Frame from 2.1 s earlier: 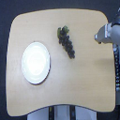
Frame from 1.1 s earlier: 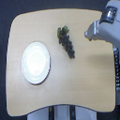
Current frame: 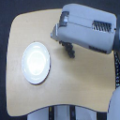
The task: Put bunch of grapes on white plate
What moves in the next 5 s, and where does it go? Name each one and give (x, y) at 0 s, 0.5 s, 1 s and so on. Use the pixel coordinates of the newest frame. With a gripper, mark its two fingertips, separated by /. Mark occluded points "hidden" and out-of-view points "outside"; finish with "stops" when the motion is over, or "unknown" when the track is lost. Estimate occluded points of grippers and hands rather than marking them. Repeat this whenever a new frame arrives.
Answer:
bunch of dark grapes: (66, 42) (66, 42) (67, 41) (66, 42) (66, 42) (67, 42) (67, 41) (68, 41) (69, 37) (70, 32) (65, 38)
grey robot gripper: (57, 40)/(73, 41) (54, 40)/(70, 41) (56, 38)/(71, 39) (57, 37)/(71, 38) (59, 36)/(70, 37) (62, 35)/(69, 35) (64, 34)/(68, 34) (65, 33)/(69, 34) (66, 30)/(70, 31) (67, 26)/(70, 26) (62, 32)/(66, 33)

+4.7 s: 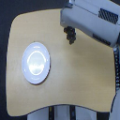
bunch of dark grapes: (70, 31) (62, 43) (48, 58) (37, 67) (35, 68) (34, 67) (36, 66) (37, 65) (37, 65) (37, 64) (37, 62)
grey robot gripper: (67, 25)/(71, 25) (59, 38)/(62, 38) (45, 53)/(48, 53) (35, 62)/(38, 61) (32, 63)/(35, 63) (32, 62)/(35, 62) (34, 60)/(37, 60) (35, 59)/(38, 59) (33, 59)/(40, 59) (31, 58)/(42, 58) (28, 54)/(43, 54)

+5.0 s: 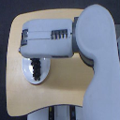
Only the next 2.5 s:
grey robot gripper: (28, 54)/(43, 54) (25, 48)/(41, 48) (24, 41)/(40, 42) (42, 37)/(58, 38) (60, 32)/(76, 33) (71, 30)/(87, 31)

